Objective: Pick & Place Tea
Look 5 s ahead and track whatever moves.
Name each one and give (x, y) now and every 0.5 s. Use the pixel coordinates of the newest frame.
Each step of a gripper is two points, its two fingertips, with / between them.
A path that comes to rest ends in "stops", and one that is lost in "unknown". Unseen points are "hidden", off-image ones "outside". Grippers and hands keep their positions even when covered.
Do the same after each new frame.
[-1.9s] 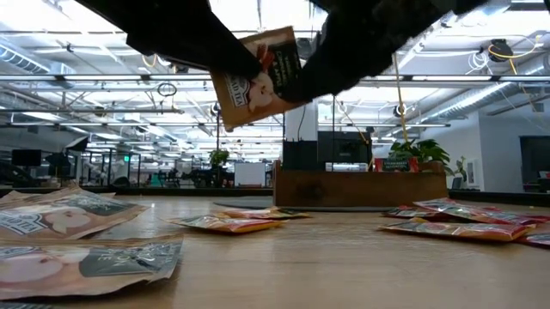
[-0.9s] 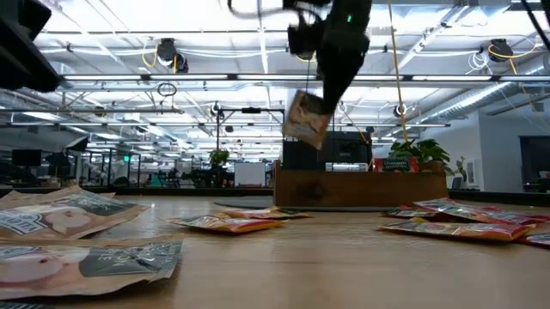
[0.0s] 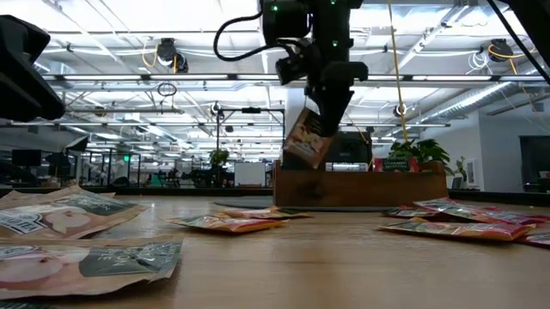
beige apple tea packet: (309, 138) (309, 150) (301, 165) (292, 167) (291, 167) (291, 167) (291, 167) (292, 161) (292, 155) (290, 164) (290, 173)
wooden tea box: (361, 188) (361, 188) (357, 188) (352, 188) (352, 188) (352, 188) (352, 188) (352, 188) (352, 188) (352, 188) (346, 188)
robot's left gripper: (64, 114)/(38, 116) (76, 115)/(54, 118) (76, 118)/(53, 122) (76, 118)/(53, 122) (74, 120)/(51, 123) (49, 115)/(18, 117) (66, 117)/(42, 119) (64, 117)/(38, 119) (68, 117)/(44, 119) stops
robot's right gripper: (332, 141)/(332, 141) (333, 154)/(333, 154) (318, 166)/(317, 166) (311, 168)/(306, 166) (294, 132)/(291, 132) (286, 101)/(284, 106) (302, 144)/(301, 148) (293, 164)/(292, 166) (287, 123)/(287, 123) (281, 157)/(281, 157) (288, 172)/(287, 172)

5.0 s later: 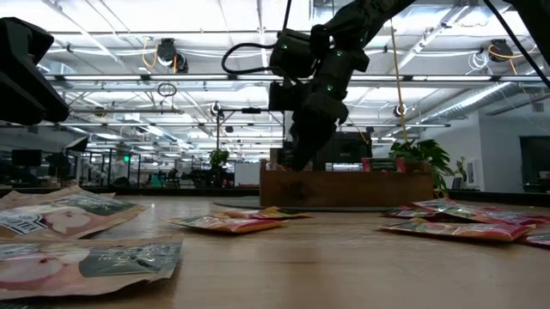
beige apple tea packet: (60, 266) (60, 266) (60, 266) (60, 266) (60, 266) (67, 262) (77, 255) (73, 232) (79, 215) stops
beige apple tea packet: hidden hidden hidden hidden hidden hidden (13, 306) (73, 288) (131, 254) stops
robot's left gripper: (68, 117)/(44, 119) (69, 117)/(45, 120) (70, 117)/(46, 119) (126, 110)/(111, 92) (53, 8)/outside outside outside (101, 307)/outside (211, 168)/(208, 167) (382, 87)/(387, 78) (426, 160)/(439, 154)
robot's right gripper: (288, 172)/(287, 172) (280, 155)/(280, 154) (286, 122)/(286, 122) (414, 32)/(413, 33) (472, 91)/(472, 91) (460, 68)/(459, 68) (464, 92)/(463, 92) (457, 105)/(456, 105) (452, 122)/(451, 122) (480, 164)/(480, 164) (531, 235)/(530, 235)

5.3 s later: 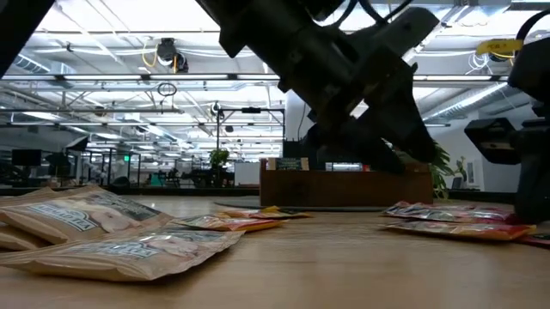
red strawberry tea packet: (449, 213) (440, 213) (432, 212) (427, 206) (425, 192) (424, 177) (419, 162) (410, 145) (401, 129) (394, 128) (386, 136)
orange fruit tea packet: (457, 230) (449, 230) (441, 230) (438, 231) (442, 232) (446, 233) stops
robot's left gripper: (403, 172)/(432, 159) (380, 188)/(415, 176) (364, 193)/(398, 186) (365, 218)/(403, 212) (385, 219)/(421, 211) (410, 214)/(412, 214) (364, 140)/(364, 140) (357, 127)/(357, 127) (368, 124)/(368, 124) (364, 128)/(364, 128) (356, 134)/(356, 134)
robot's right gripper: (516, 228)/(516, 227) (493, 215)/(493, 215) (483, 254)/(483, 254) (490, 261)/(490, 261) (496, 269)/(496, 269) (492, 265)/(492, 265) (456, 161)/(456, 161) (430, 100)/(415, 107) (409, 104)/(386, 117) (407, 77)/(385, 87) (375, 108)/(363, 113)

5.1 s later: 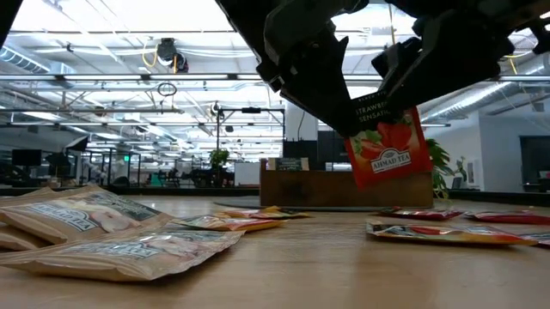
red strawberry tea packet: (385, 137) (386, 139) (382, 141) (378, 110) (377, 108) (384, 160) (385, 175) (384, 182) stops
robot's left gripper: (355, 135)/(356, 135) (356, 136)/(356, 136) (333, 118)/(336, 119) (256, 123)/(251, 128) (244, 159)/(241, 164) (263, 156)/(262, 160) (263, 157)/(262, 161) (257, 155)/(255, 159) (223, 150)/(222, 154) (223, 157)/(226, 161) (230, 206)/(234, 209)
robot's right gripper: (377, 110)/(366, 114) (376, 116)/(376, 116) (371, 119)/(371, 119) (374, 69)/(374, 69) (377, 114)/(377, 114) (381, 155)/(381, 155) (381, 164)/(380, 164) (372, 138)/(371, 139) (382, 110)/(382, 110) (338, 158)/(338, 158) (348, 173)/(348, 173)

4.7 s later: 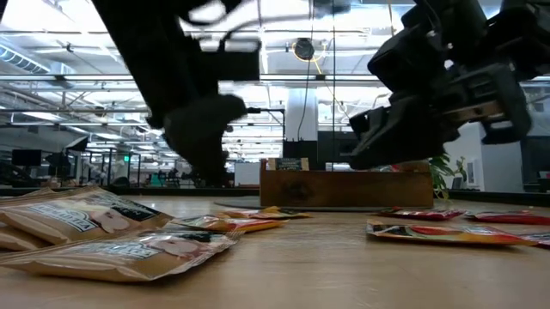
orange mango tea packet: (265, 214) (265, 214) (265, 214) (269, 215) (273, 215) (309, 217) (317, 219) (315, 213) (316, 210) (318, 207) (321, 209)
robot's left gripper: (218, 183)/(222, 186) (242, 208)/(245, 210) (233, 200)/(236, 203) (235, 212)/(239, 214) (256, 219)/(260, 221) (277, 234)/(281, 236) (294, 220)/(298, 221) (300, 207)/(305, 209) (297, 157)/(302, 156) (286, 172)/(300, 172) (302, 190)/(324, 180)
robot's right gripper: (339, 167)/(339, 167) (345, 197)/(345, 197) (344, 203)/(344, 203) (340, 196)/(340, 196) (328, 207)/(328, 207) (324, 207)/(323, 208) (325, 150)/(322, 151) (300, 233)/(300, 232) (334, 275)/(334, 275) outside outside

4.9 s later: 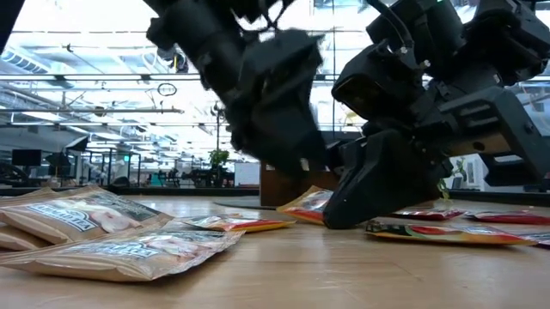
orange fruit tea packet: (449, 234) (458, 235) (463, 235) (464, 235) (469, 235) (471, 235) (476, 235) (482, 235) stops
orange mango tea packet: (321, 207) (324, 217) (327, 219) (330, 215) (332, 209) (333, 205) (332, 161) (331, 107) (334, 87) (338, 91) (336, 93)
robot's left gripper: (304, 182)/(325, 171) (304, 206)/(325, 190) (297, 214)/(320, 195) (302, 212)/(314, 196) (310, 203)/(317, 197) (313, 200)/(314, 200) (319, 157)/(319, 157) (306, 70)/(306, 70) (309, 61)/(309, 61) (317, 67)/(317, 67) (313, 74)/(314, 73)
robot's right gripper: outside outside outside outside outside outside (378, 196)/(375, 195) (373, 44)/(358, 53) (371, 52)/(352, 69) (350, 78)/(341, 86) (343, 88)/(343, 88)

